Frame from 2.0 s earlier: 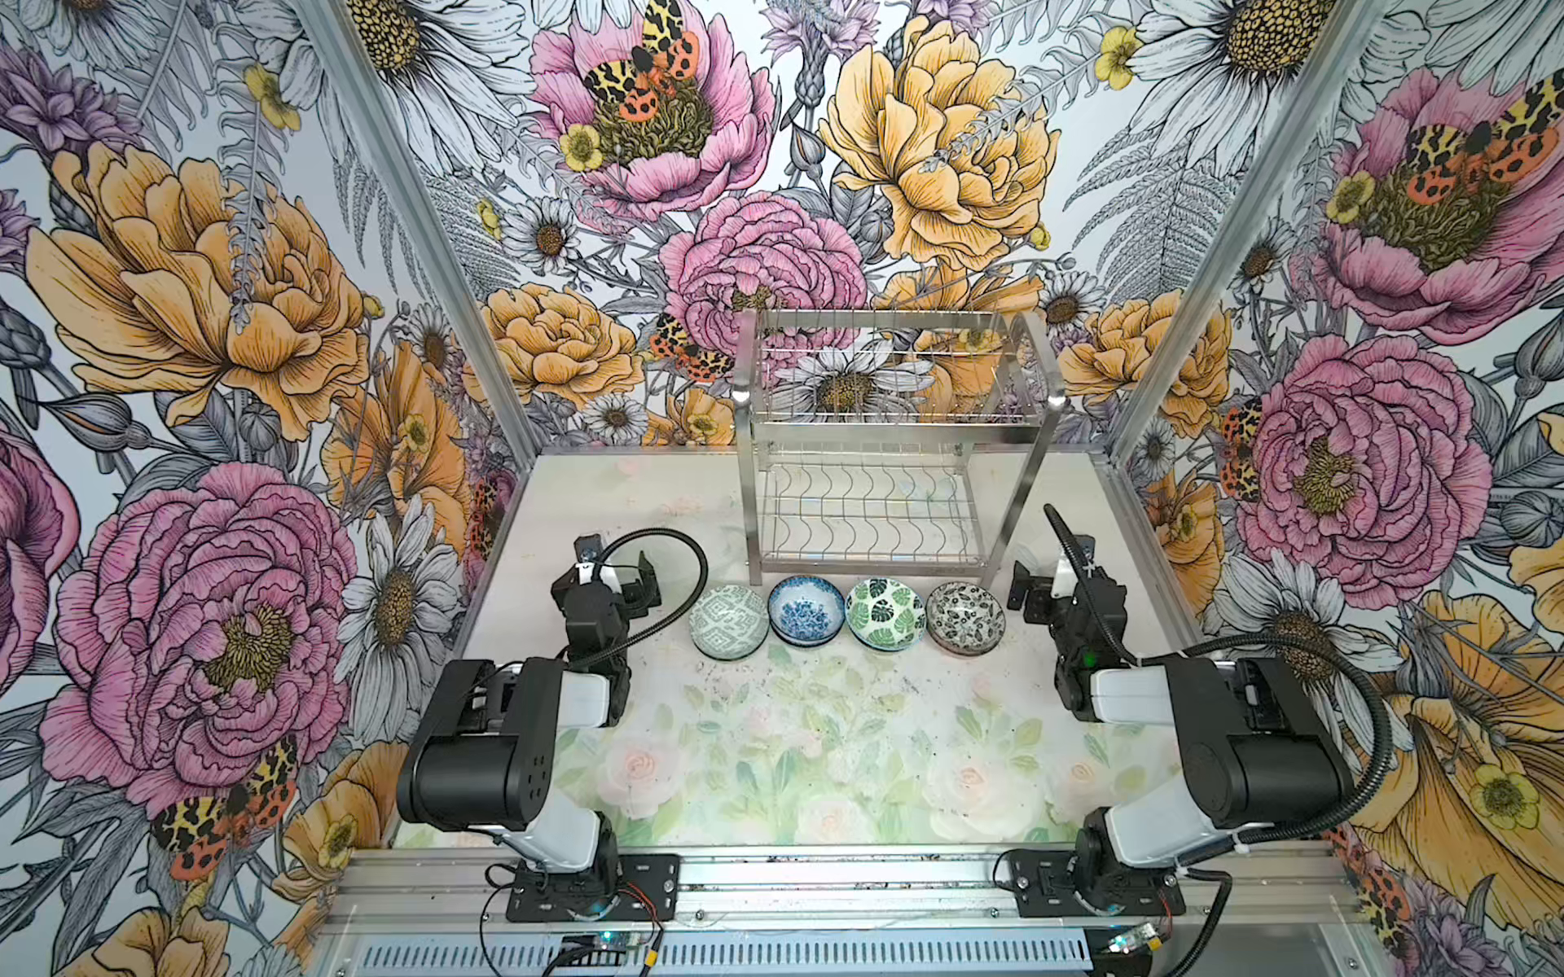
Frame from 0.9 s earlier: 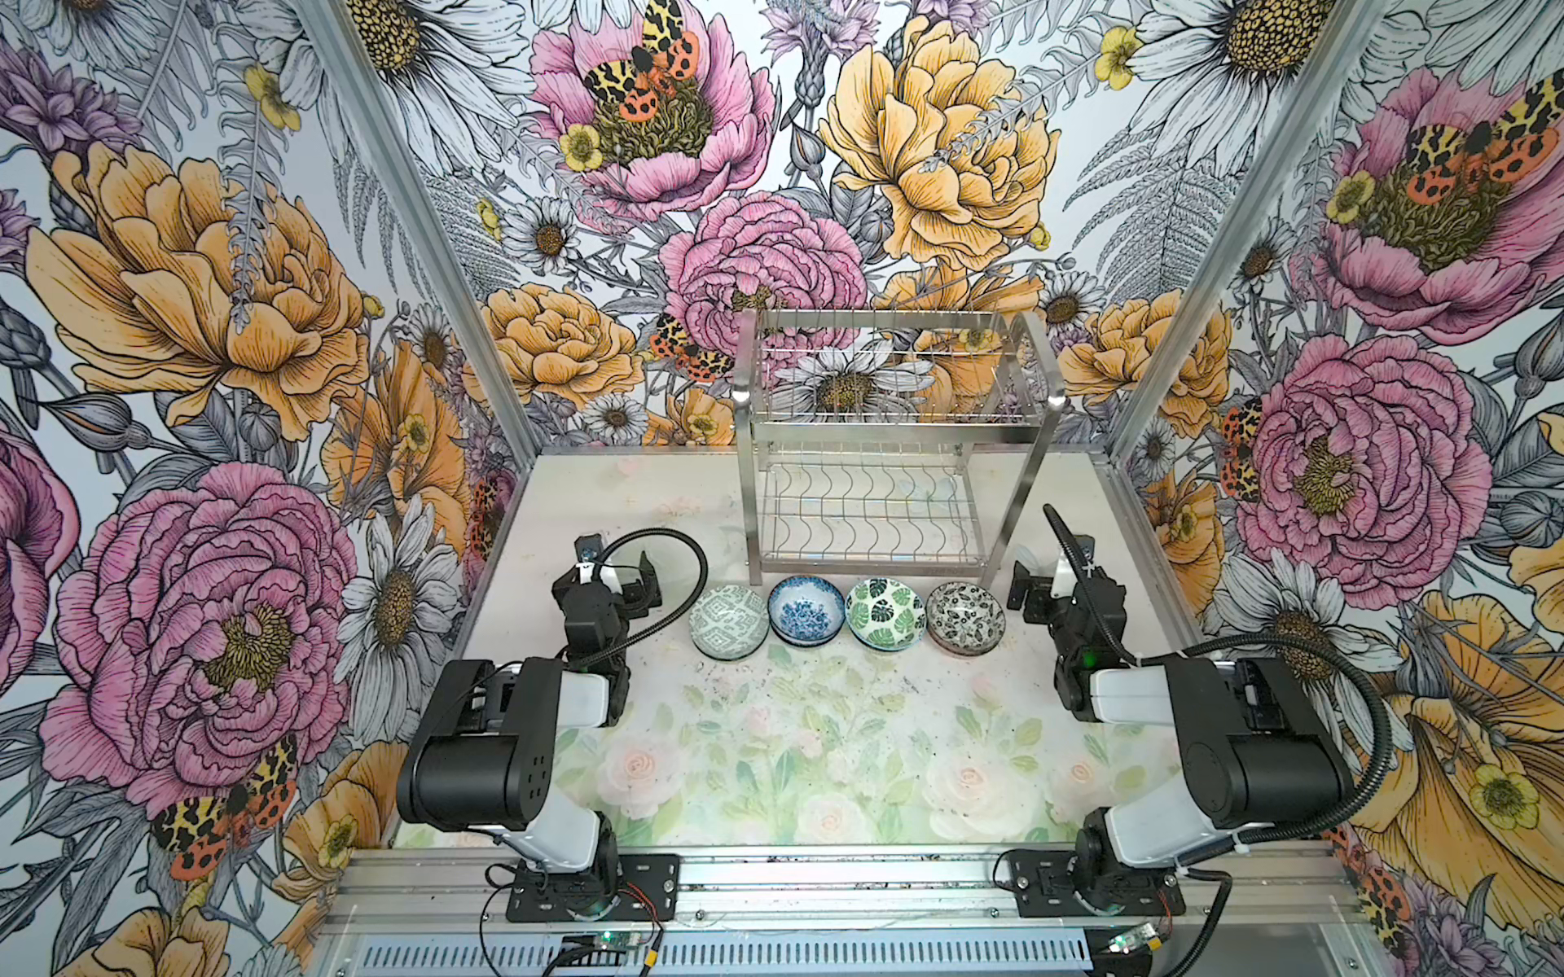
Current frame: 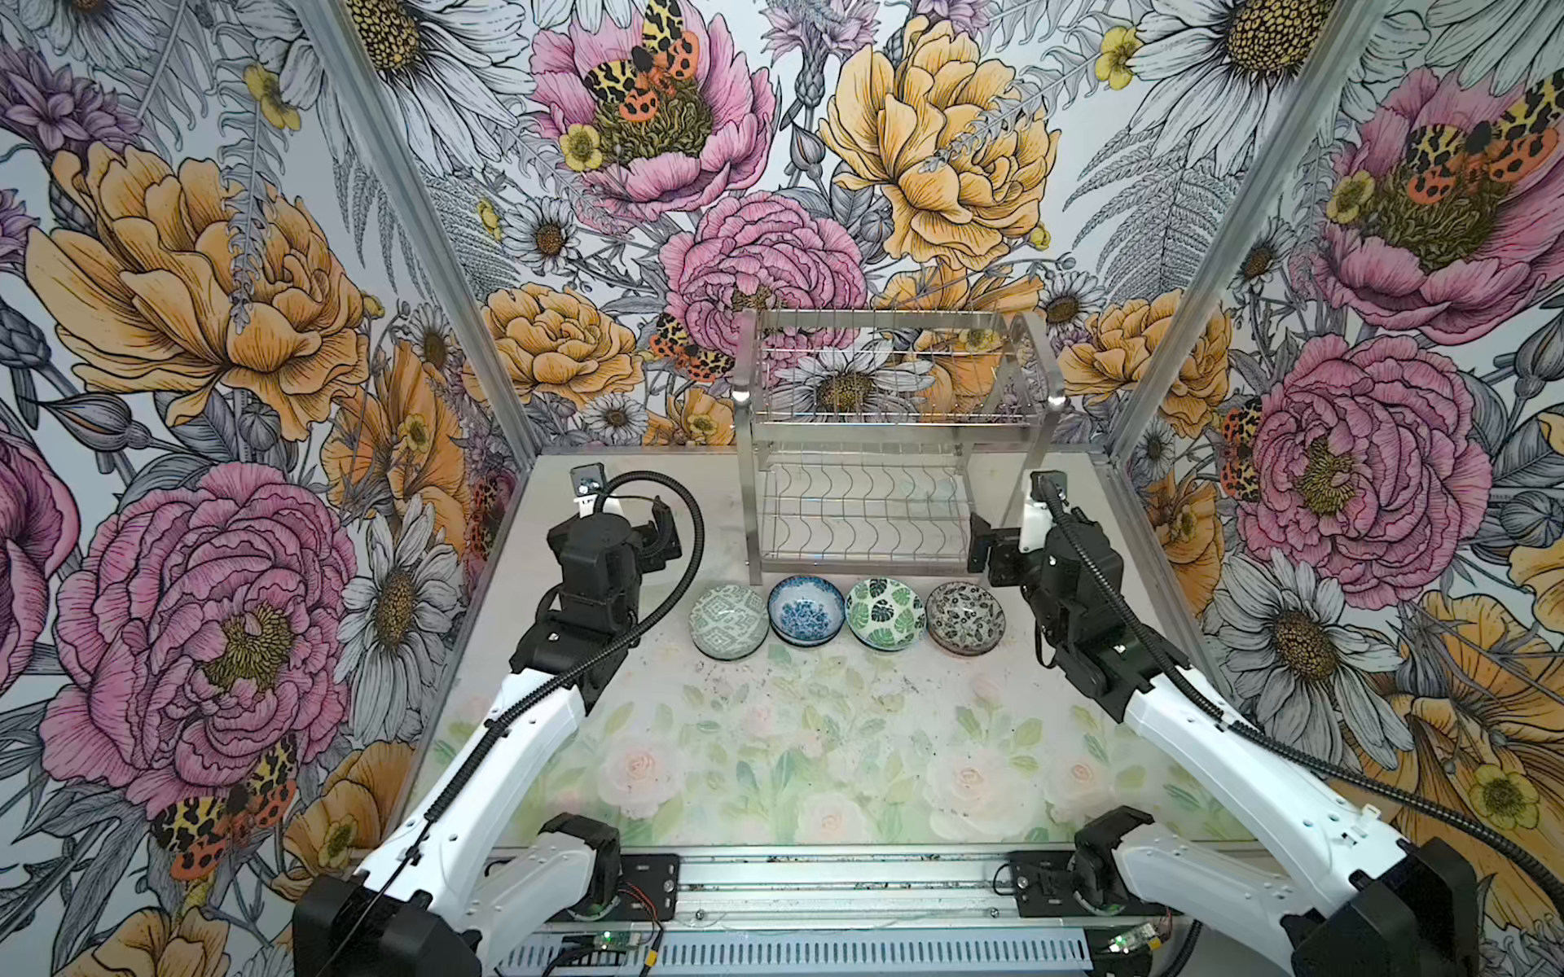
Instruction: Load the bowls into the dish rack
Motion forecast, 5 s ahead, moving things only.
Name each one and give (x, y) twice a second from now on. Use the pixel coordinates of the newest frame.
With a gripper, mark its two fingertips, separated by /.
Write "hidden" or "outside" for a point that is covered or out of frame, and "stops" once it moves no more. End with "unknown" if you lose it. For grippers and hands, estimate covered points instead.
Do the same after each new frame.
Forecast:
pale green patterned bowl: (728, 620) (728, 620) (728, 620) (728, 620) (728, 620) (728, 620) (728, 620) (728, 620) (728, 615) (734, 607) (762, 579)
robot's left gripper: (586, 516)/(659, 502) (626, 578)/(692, 566) (652, 615)/(715, 606) (660, 634)/(721, 625) (666, 640)/(720, 632) (673, 641)/(717, 634) (677, 631)/(704, 626) (687, 619)/(703, 616) (691, 618)/(697, 617) (689, 613)/(693, 613) (687, 581)/(691, 581)
robot's right gripper: (975, 516)/(1048, 512) (934, 531)/(1003, 518) (931, 536)/(999, 522) (927, 541)/(994, 527) stops

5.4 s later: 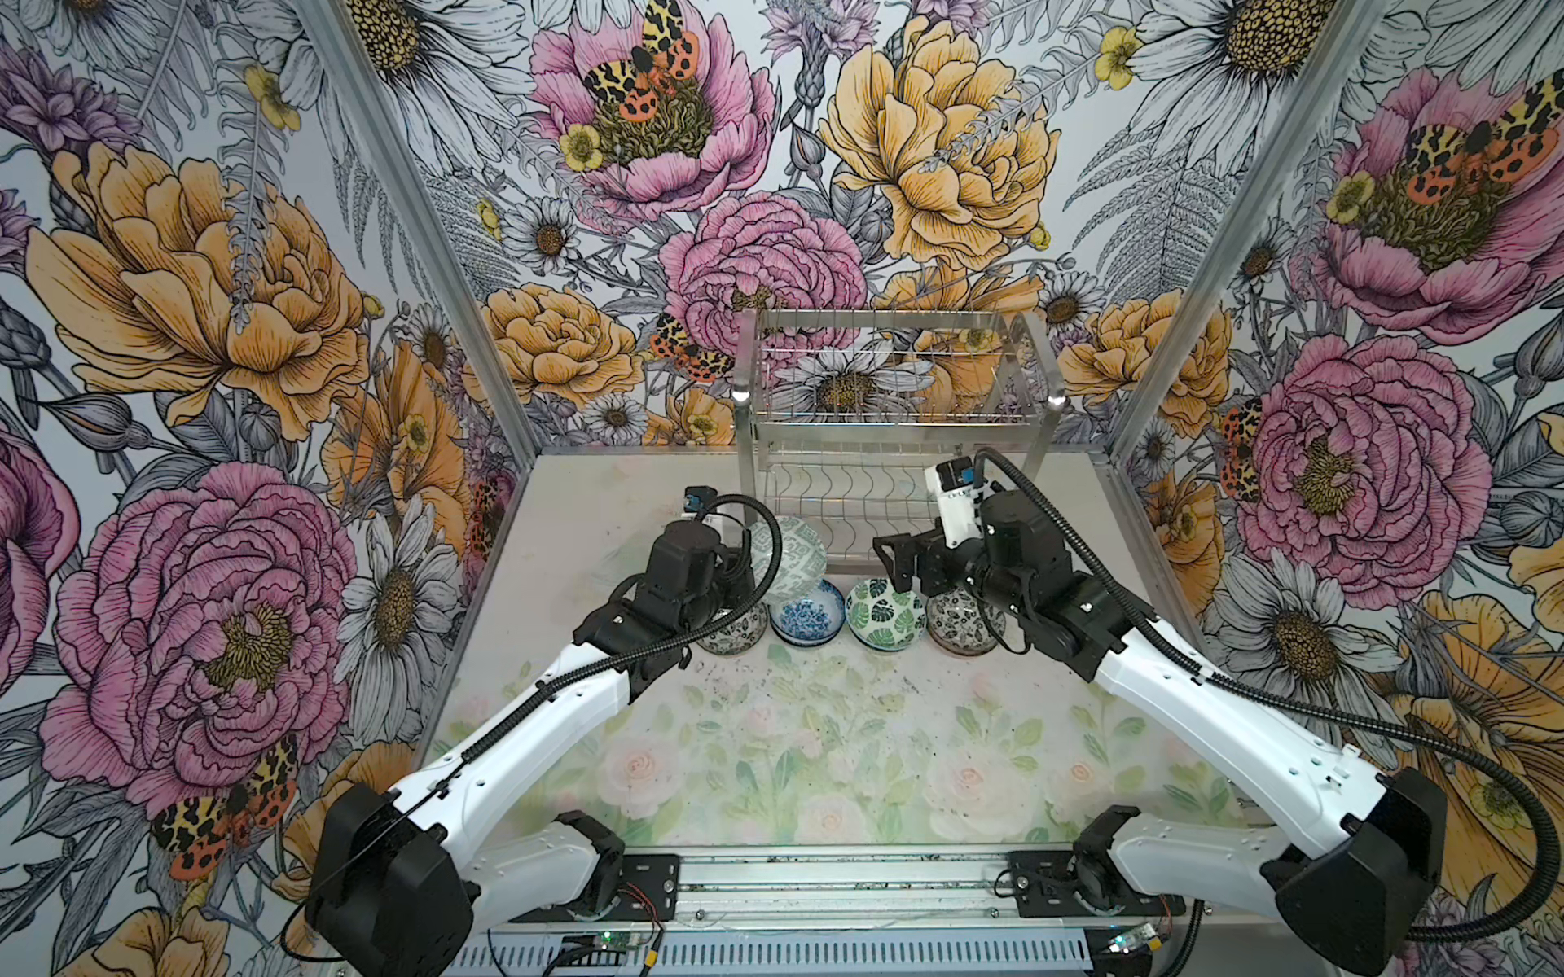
pale green patterned bowl: (785, 557) (817, 546) (842, 542) (862, 540) (884, 541) (904, 540) hidden hidden hidden hidden hidden
robot's left gripper: (741, 553)/(745, 553) (792, 539)/(795, 539) (805, 534)/(809, 535) (813, 535)/(816, 535) (725, 520)/(792, 524) (680, 539)/(745, 538) stops
robot's right gripper: (876, 542)/(935, 523) (851, 551)/(895, 543) (862, 545)/(883, 543) (882, 537)/(886, 537) (903, 531)/(907, 531) (948, 519)/(951, 517) (946, 511)/(948, 510) (954, 507)/(956, 506) (966, 488)/(968, 487) (972, 466)/(974, 465) (971, 457)/(973, 456)

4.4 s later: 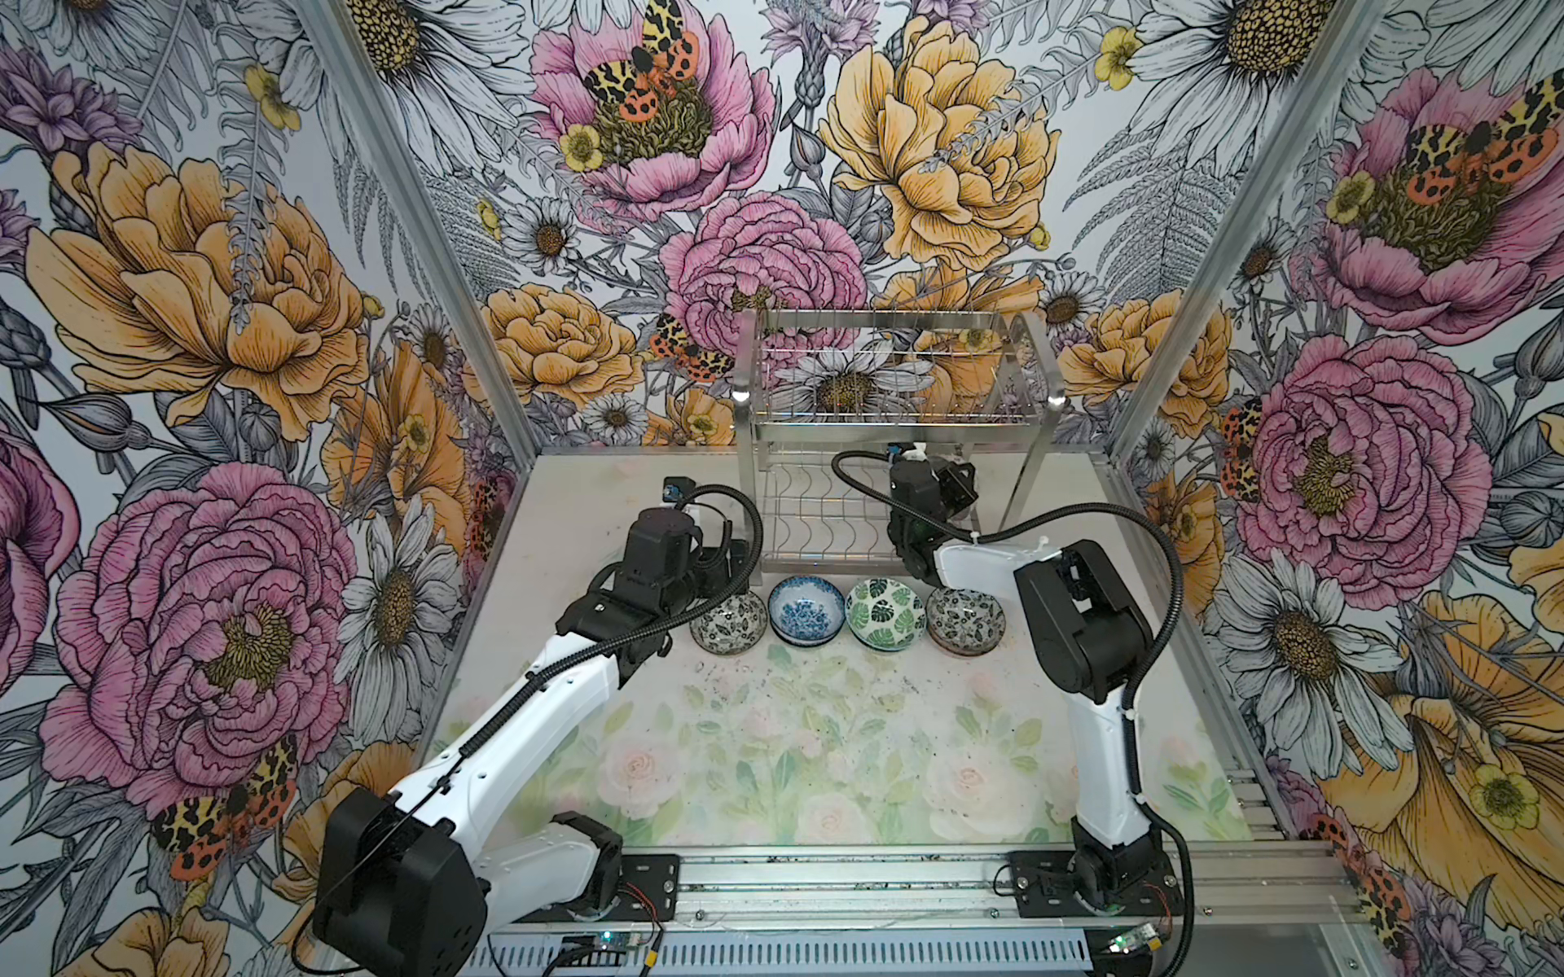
robot's right gripper: (972, 468)/(974, 467) (971, 459)/(973, 458) (970, 448)/(972, 446) (967, 447)/(969, 446) (965, 450)/(968, 448) (960, 458)/(967, 453) (958, 464)/(971, 453) (954, 459)/(982, 439) (945, 473)/(986, 445) (911, 502)/(964, 472) (917, 515)/(983, 493)

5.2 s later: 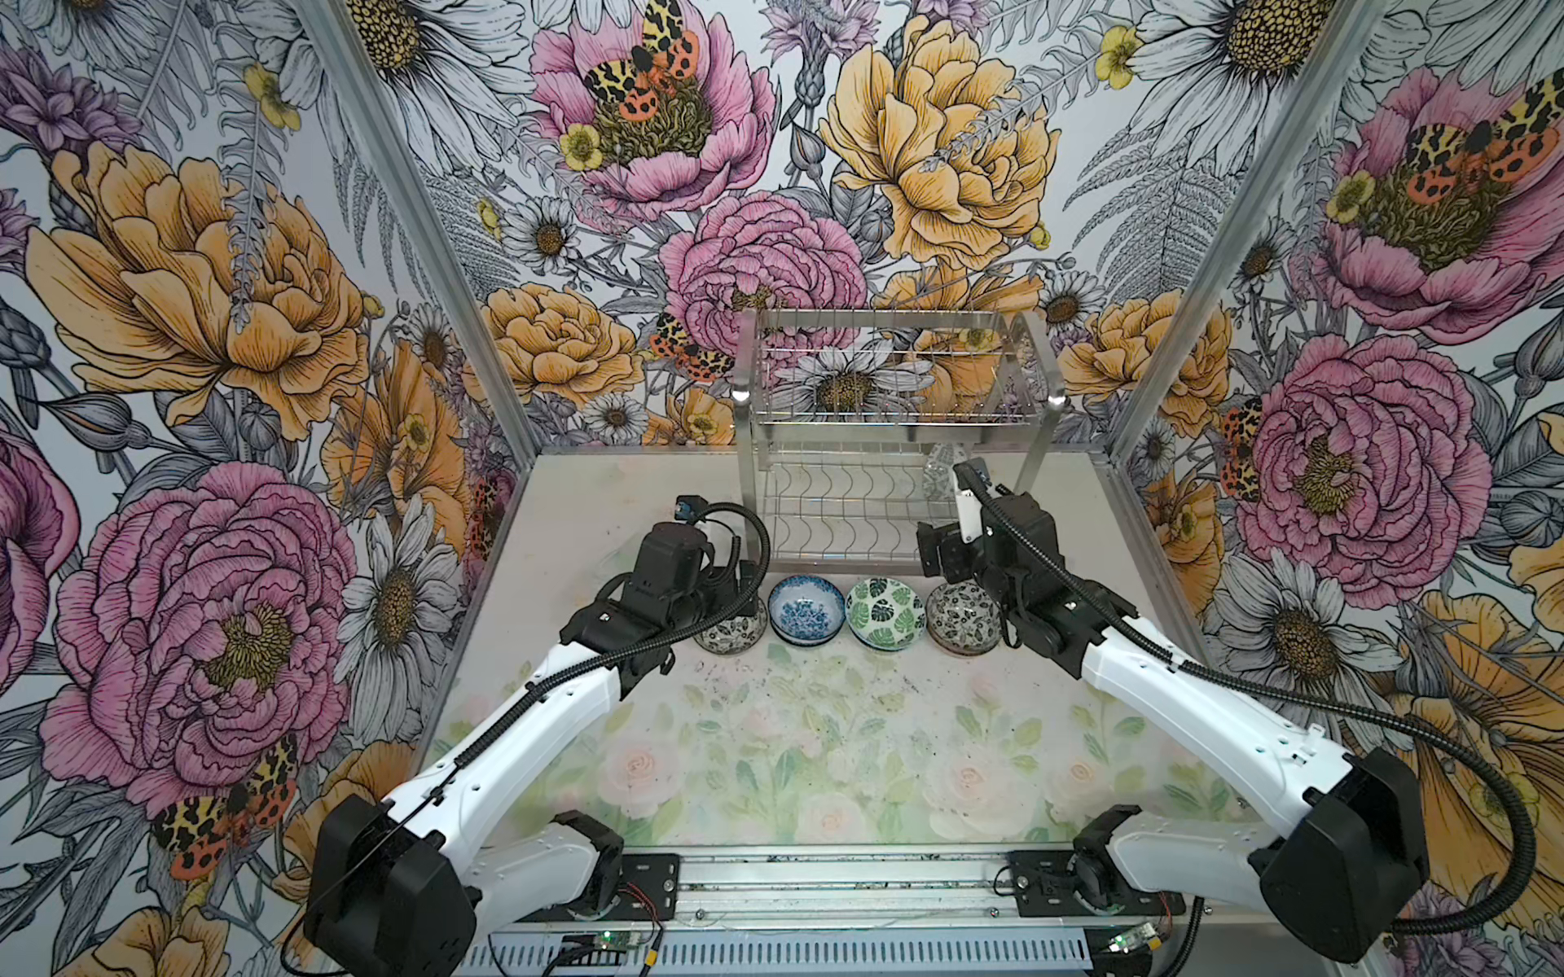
robot's left gripper: (695, 570)/(760, 572) (701, 595)/(764, 598) (707, 612)/(770, 615) (713, 610)/(776, 613) (721, 612)/(783, 615) (725, 612)/(786, 616) (734, 610)/(792, 614) (760, 610)/(790, 612) (770, 609)/(789, 610) stops
robot's right gripper: (922, 525)/(990, 506) (929, 539)/(996, 526) (935, 545)/(1003, 531) stops

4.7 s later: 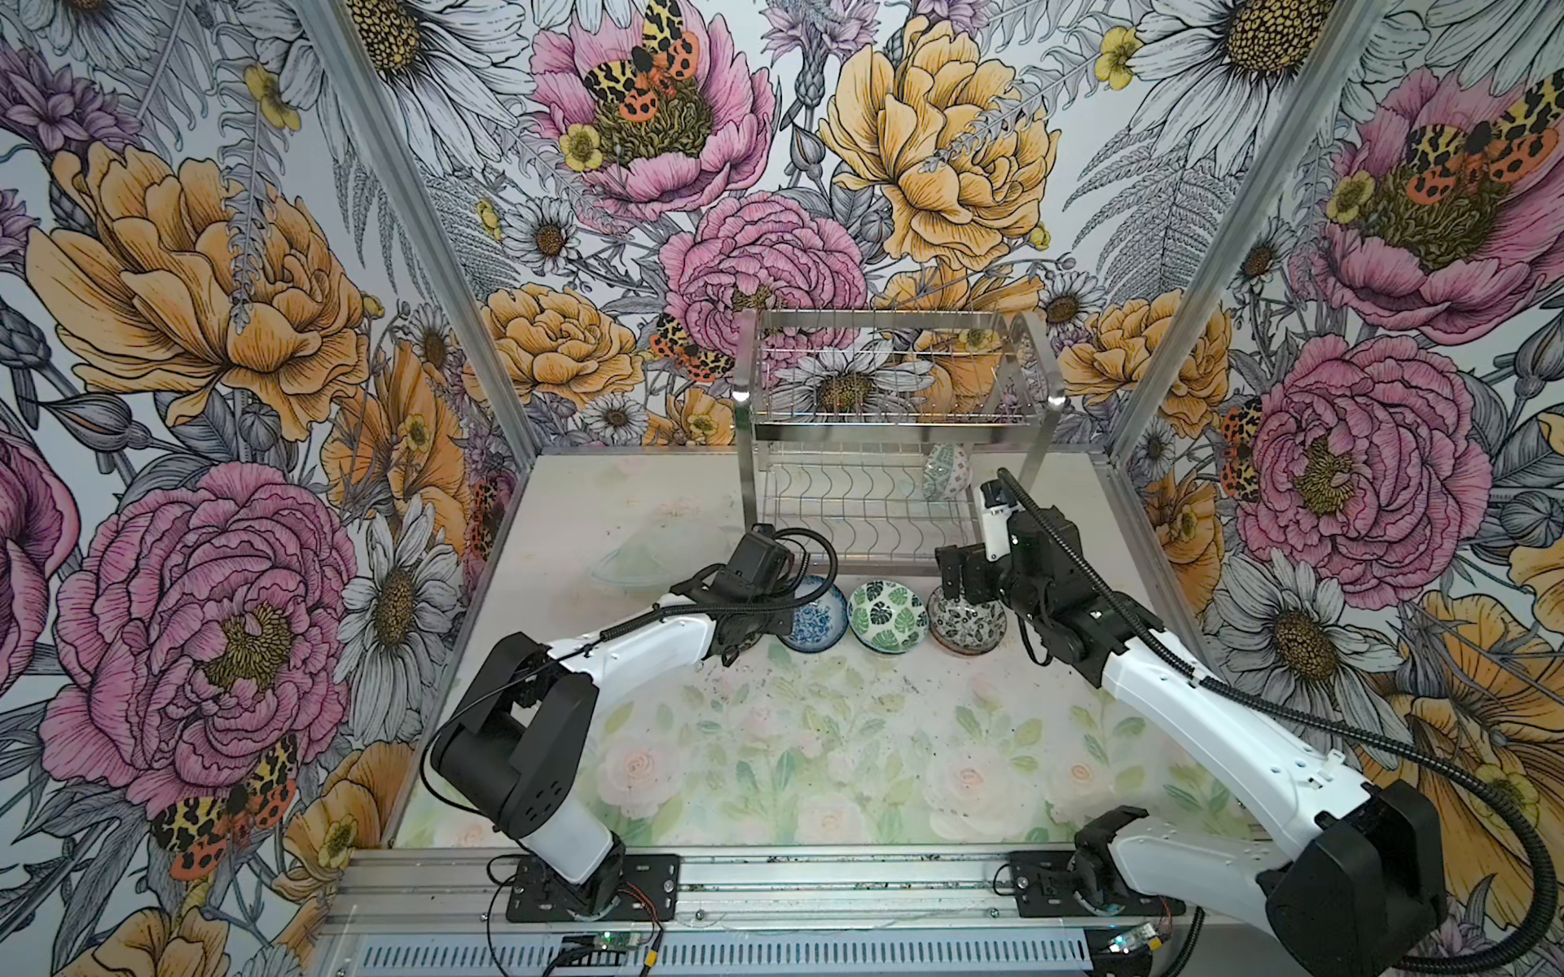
blue and white floral bowl: (811, 613) (808, 601) (804, 589) (803, 574) (827, 559) (847, 557) (855, 555) (860, 552) (893, 546) hidden hidden
robot's left gripper: (776, 605)/(780, 606) (774, 605)/(778, 605) (765, 590)/(769, 590) (761, 564)/(765, 564) (789, 553)/(793, 553) (812, 552)/(816, 552) (815, 545)/(820, 546) (820, 544)/(825, 544) (736, 527)/(804, 536) (686, 539)/(755, 544) (688, 541)/(756, 548)
robot's right gripper: (939, 552)/(1004, 538) (939, 552)/(1004, 538) (940, 551)/(1004, 538) (934, 557)/(997, 542) (881, 548)/(938, 529) (877, 546)/(909, 541) (878, 548)/(892, 547) (889, 547)/(894, 547) (921, 539)/(926, 539) (964, 530)/(967, 529) (967, 521)/(970, 520)

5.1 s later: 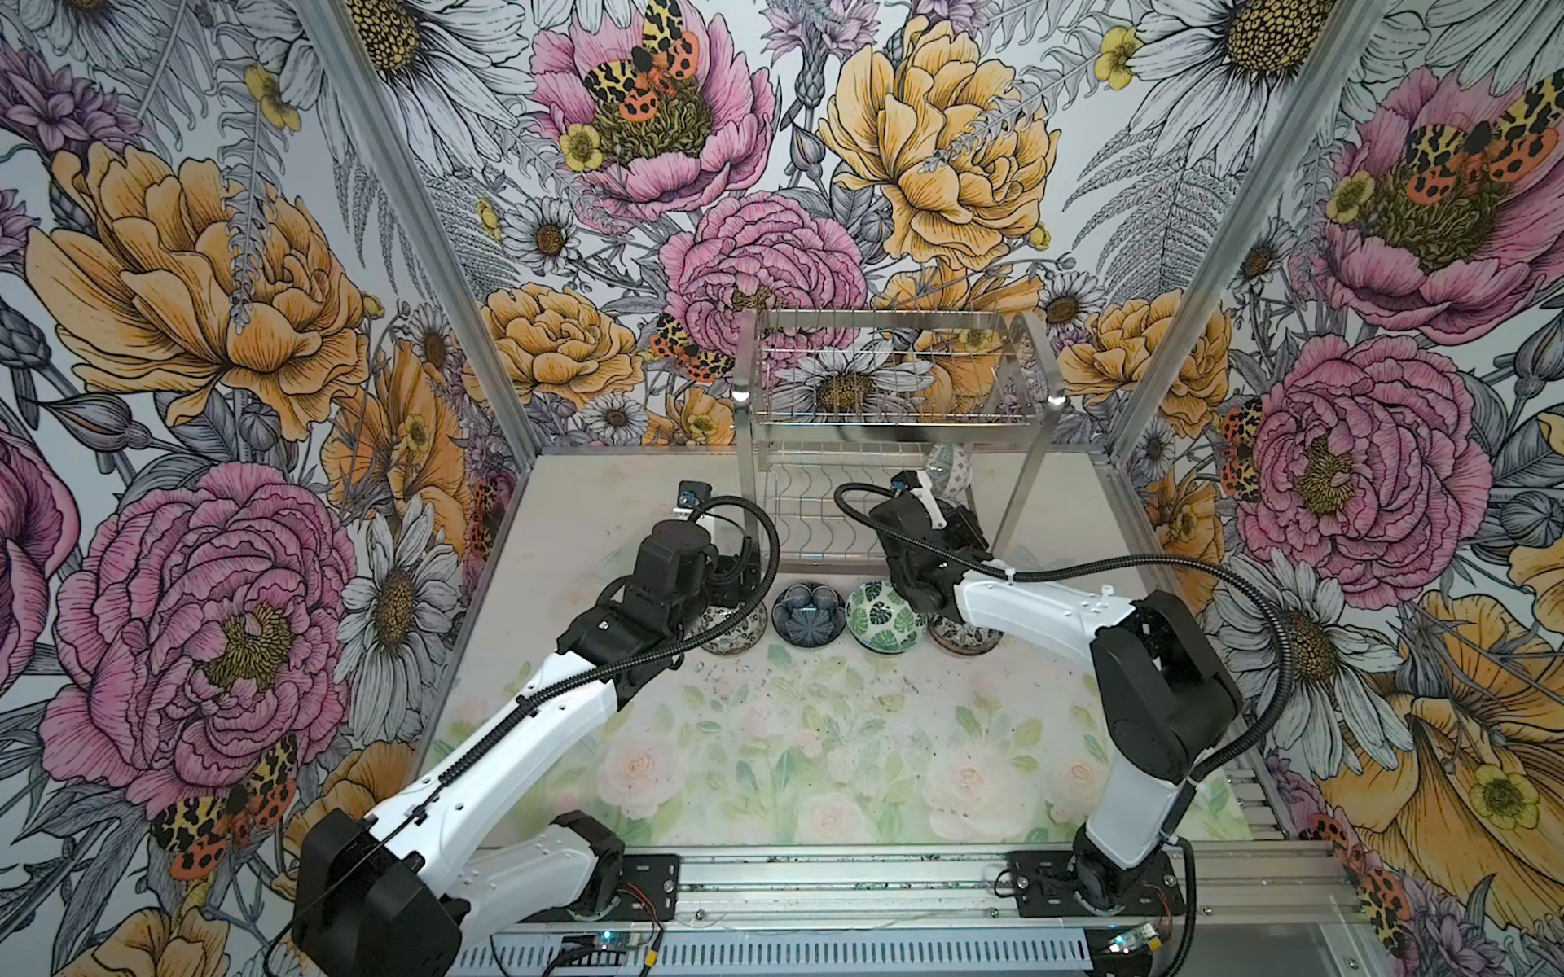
robot's left gripper: (689, 541)/(757, 548) (690, 542)/(758, 550) (691, 547)/(758, 555) (690, 551)/(757, 560) (689, 552)/(757, 560) (690, 552)/(757, 560) (691, 552)/(759, 560) (692, 552)/(759, 561) (690, 553)/(758, 562) (689, 553)/(757, 562) (711, 561)/(778, 573)
robot's right gripper: (971, 516)/(975, 514) (975, 498)/(978, 496) (980, 494)/(982, 492) (979, 496)/(981, 494) (978, 496)/(980, 495) (973, 498)/(976, 496) (969, 501)/(974, 497) (966, 507)/(976, 499) (956, 509)/(987, 488) (928, 517)/(979, 488) (920, 532)/(985, 507)

